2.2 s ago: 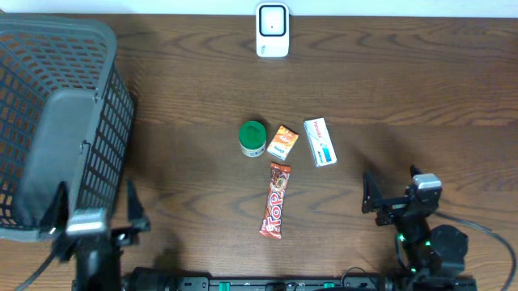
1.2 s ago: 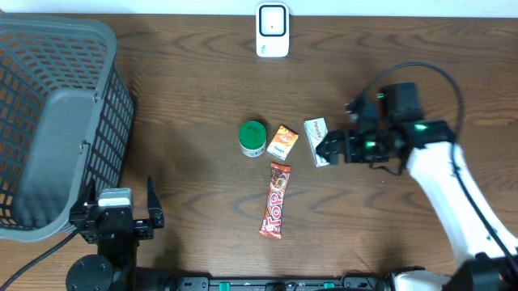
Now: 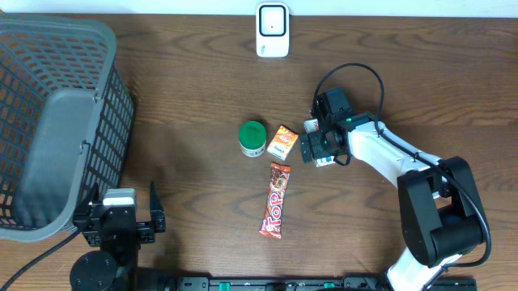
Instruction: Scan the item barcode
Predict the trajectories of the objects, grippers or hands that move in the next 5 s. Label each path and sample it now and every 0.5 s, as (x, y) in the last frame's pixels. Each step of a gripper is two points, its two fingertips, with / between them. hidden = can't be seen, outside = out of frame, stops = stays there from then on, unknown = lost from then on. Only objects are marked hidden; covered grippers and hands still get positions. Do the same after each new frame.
white and blue medicine box: (321, 142) (321, 142) (313, 146) (311, 157) (299, 149) (283, 136) (284, 131) (291, 108) (302, 75) stops
small orange box: (282, 142) (282, 142) (282, 142) (277, 147) (275, 152) (274, 157) stops
robot's right gripper: (303, 147)/(337, 141) (307, 143)/(332, 139) (303, 140)/(319, 138) (303, 155)/(313, 154) (282, 147)/(290, 147) (275, 130)/(277, 129) (276, 127)/(280, 126) (278, 96)/(290, 93) (300, 38)/(317, 32) (288, 60)/(318, 48) (282, 76)/(313, 64)

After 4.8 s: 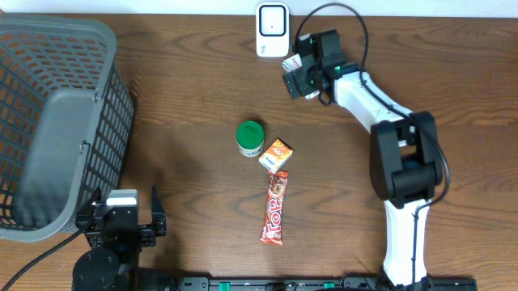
white and blue medicine box: (302, 77) (301, 77) (301, 89) (304, 109) (307, 130) (305, 144) (305, 145) (305, 145) (306, 145) (294, 146) (283, 137)
robot's right gripper: (285, 78)/(316, 66) (283, 77)/(308, 67) (294, 81)/(304, 78) (282, 115)/(291, 114) (298, 130)/(308, 128) (285, 143)/(317, 135) (287, 135)/(318, 129) (282, 134)/(312, 124) (294, 131)/(305, 127) (285, 131)/(294, 128) (268, 127)/(275, 124)

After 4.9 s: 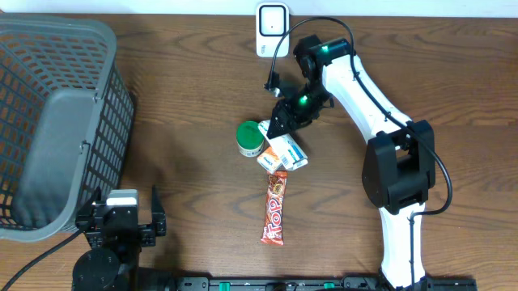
white and blue medicine box: (282, 145) (288, 88) (289, 31) (276, 22) (262, 13) (257, 15) (341, 30) (407, 43) hidden (495, 158) (495, 158)
robot's right gripper: (268, 132)/(276, 130) (276, 74)/(285, 68) (281, 8)/(291, 1) (270, 11)/(278, 3) (255, 3)/outside (250, 8)/outside (293, 12)/(298, 3) (435, 53)/(444, 45) (513, 126)/outside (499, 131)/outside (450, 39)/(495, 53)

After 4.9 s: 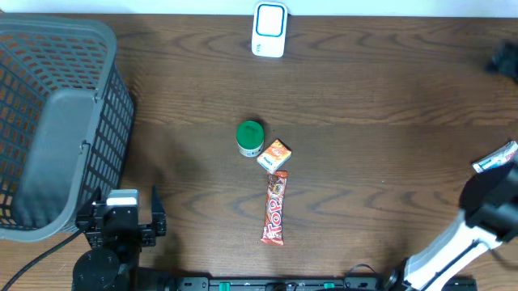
robot's right gripper: (489, 56)/outside (294, 95)/(333, 86) (234, 119)/(276, 118) (227, 126)/(269, 130) (226, 130)/(265, 135) (229, 139)/(262, 143) (236, 144)/(261, 145) (229, 150)/(258, 149) (231, 150)/(255, 150) (230, 145)/(256, 147) (232, 126)/(255, 137)

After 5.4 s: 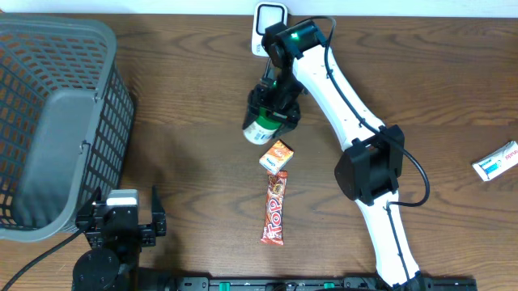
white jar with green lid: (263, 124) hidden hidden hidden hidden hidden hidden (452, 108) (475, 140) (476, 136) (477, 133)
robot's right gripper: (245, 125)/(270, 133) (247, 81)/(271, 83) (255, 21)/(280, 18) (254, 9)/(278, 6) (256, 9)/(279, 6) (299, 41)/(326, 35) (394, 65)/(420, 73) (439, 115)/(459, 129) (462, 126)/(487, 155) (442, 41)/(470, 73) (276, 109)/(309, 102)

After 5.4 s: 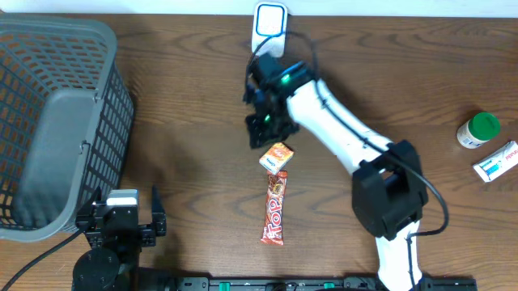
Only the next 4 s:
small orange box: (277, 157) (279, 158) (287, 162) hidden hidden (304, 145) stops
robot's right gripper: (249, 144)/(257, 142) (252, 155)/(258, 153) (286, 168)/(287, 168) (300, 165)/(315, 162) (275, 137)/(314, 139) (290, 130)/(327, 134) (286, 141)/(322, 143) (290, 144)/(317, 145) (287, 149)/(318, 149)

